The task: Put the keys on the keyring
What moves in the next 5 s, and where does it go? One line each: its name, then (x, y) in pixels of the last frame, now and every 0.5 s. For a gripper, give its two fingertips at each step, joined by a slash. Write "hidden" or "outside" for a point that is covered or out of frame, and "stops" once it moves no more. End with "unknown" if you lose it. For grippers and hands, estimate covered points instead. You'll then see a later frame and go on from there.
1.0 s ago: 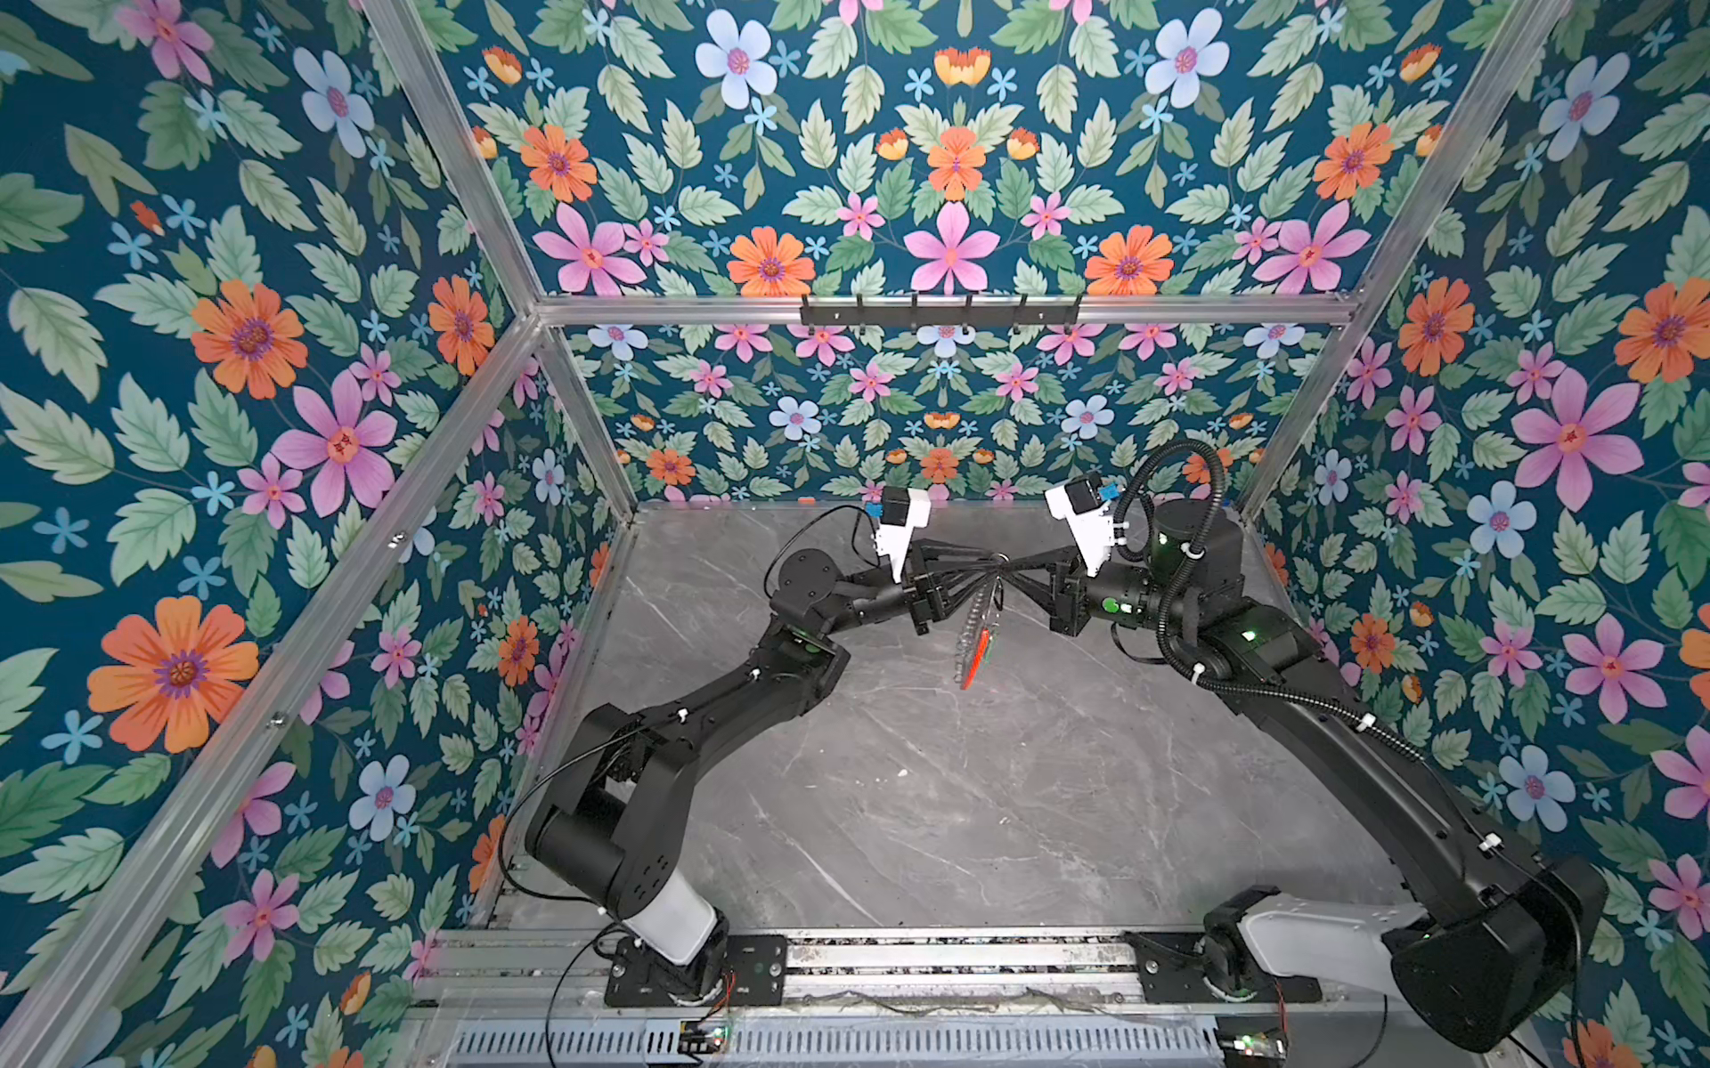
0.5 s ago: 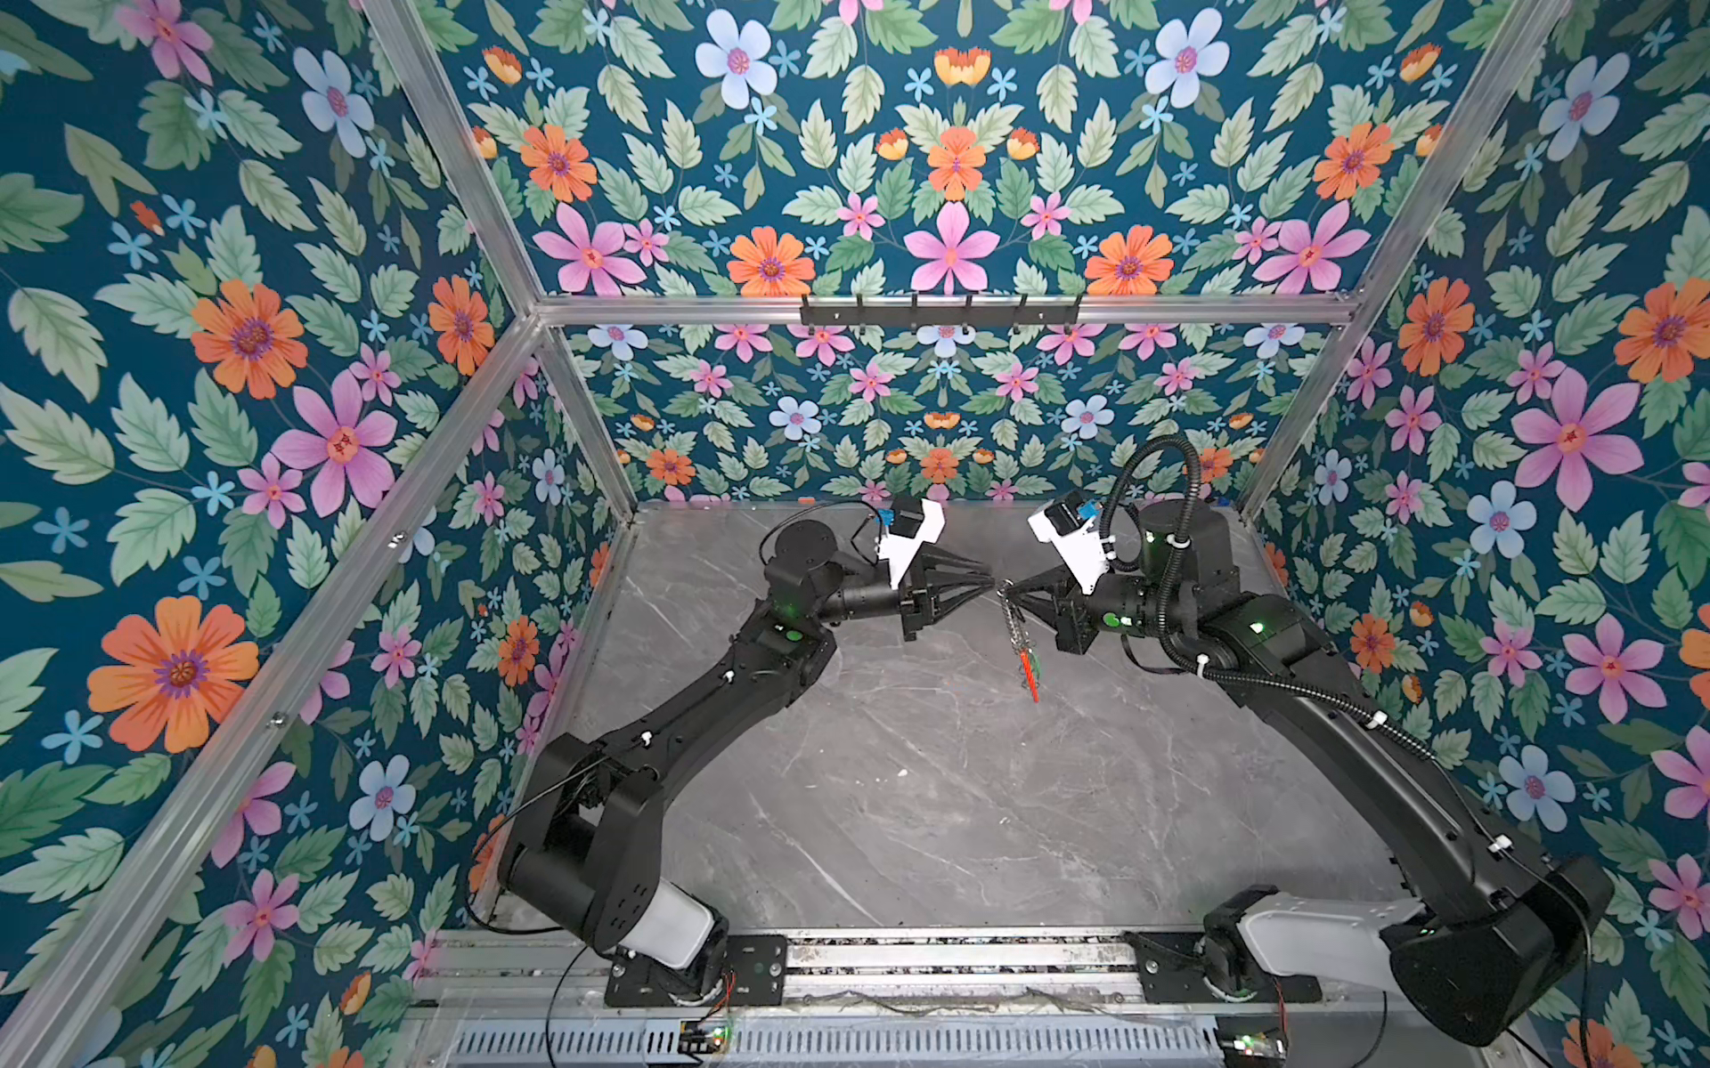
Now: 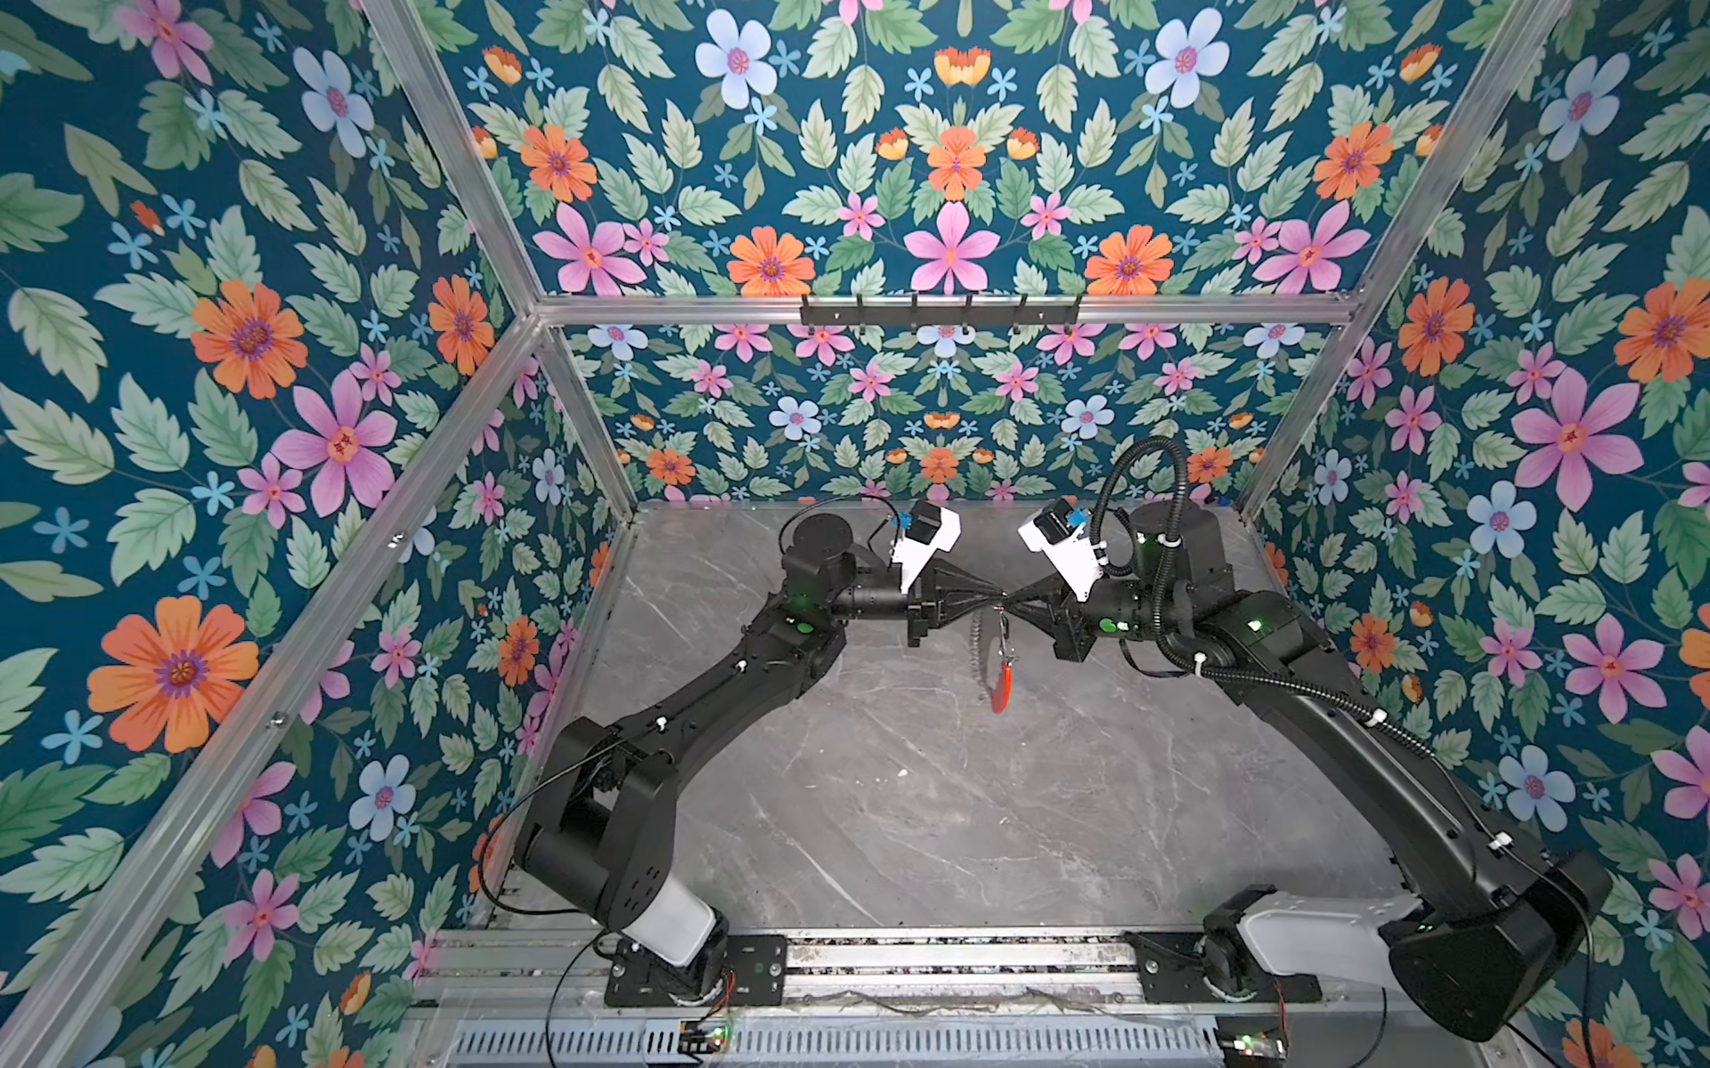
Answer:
large metal keyring with red handle: (994, 657) (965, 662) (965, 627) (957, 609) (968, 599) (978, 593) (960, 604) (978, 600) (1000, 618) (989, 623) (981, 617)
key with green tag: (1005, 665) (983, 659) (972, 643) (968, 625) hidden hidden (985, 610) (981, 603) hidden (1000, 628) (991, 619)
key with black tag: (1005, 630) (991, 627) (983, 614) (979, 601) (984, 589) (987, 576) (985, 574) (994, 576) stops
robot's left gripper: (1002, 594)/(1002, 595) (993, 592)/(993, 592) (994, 571)/(994, 571) (993, 559)/(993, 559) (972, 538)/(972, 538) (978, 533)/(978, 533) (985, 536)/(985, 536) (988, 537)/(988, 537) (994, 545)/(994, 545) stops
robot's right gripper: (1004, 604)/(1004, 604) (1016, 599)/(1027, 589) (988, 610)/(998, 598) (978, 595)/(983, 589) (1007, 590)/(1016, 582) (994, 570)/(1004, 559) (975, 579)/(981, 571) (982, 585)/(988, 577) (1021, 565)/(1032, 556) (999, 551)/(1003, 546) (1003, 555)/(1009, 550)

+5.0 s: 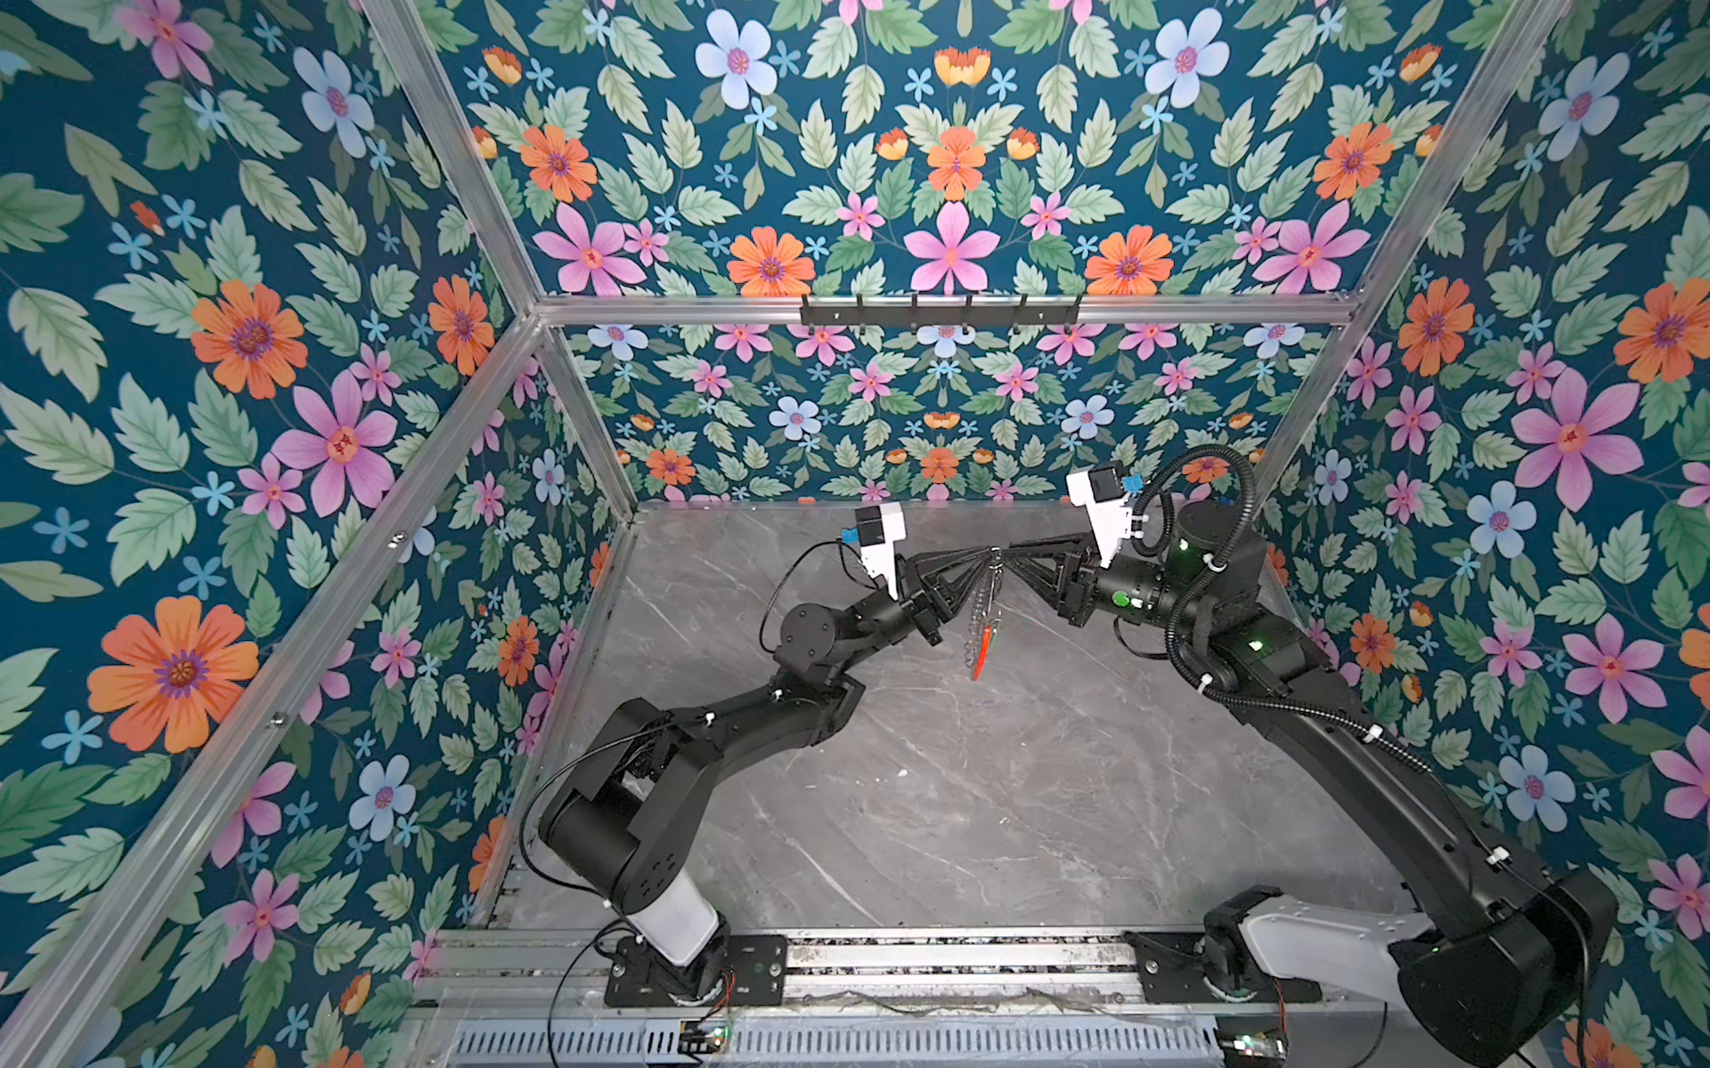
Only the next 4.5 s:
large metal keyring with red handle: (981, 617) (994, 614) (958, 630) (921, 647) (904, 672) (930, 702) stops
key with green tag: (991, 619) hidden hidden hidden (919, 698) (973, 759) stops
key with black tag: (994, 585) (997, 582) (970, 606) (943, 630) (946, 674) (1004, 727) stops
robot's left gripper: (991, 551)/(991, 551) (991, 547)/(991, 547) (956, 567)/(972, 583) (844, 634)/(876, 639) (807, 641)/(848, 645) (734, 637)/(803, 637) (702, 659)/(768, 655) (674, 661)/(740, 653) stops
robot's right gripper: (1003, 555)/(1009, 550) (999, 552)/(999, 552) (1002, 572)/(1002, 572) (945, 593)/(945, 593) (954, 661)/(954, 661) (1078, 621)/(1137, 629) (1145, 656)/(1213, 666) (1150, 673)/(1216, 683) (1152, 648)/(1217, 660) (1156, 648)/(1220, 660)

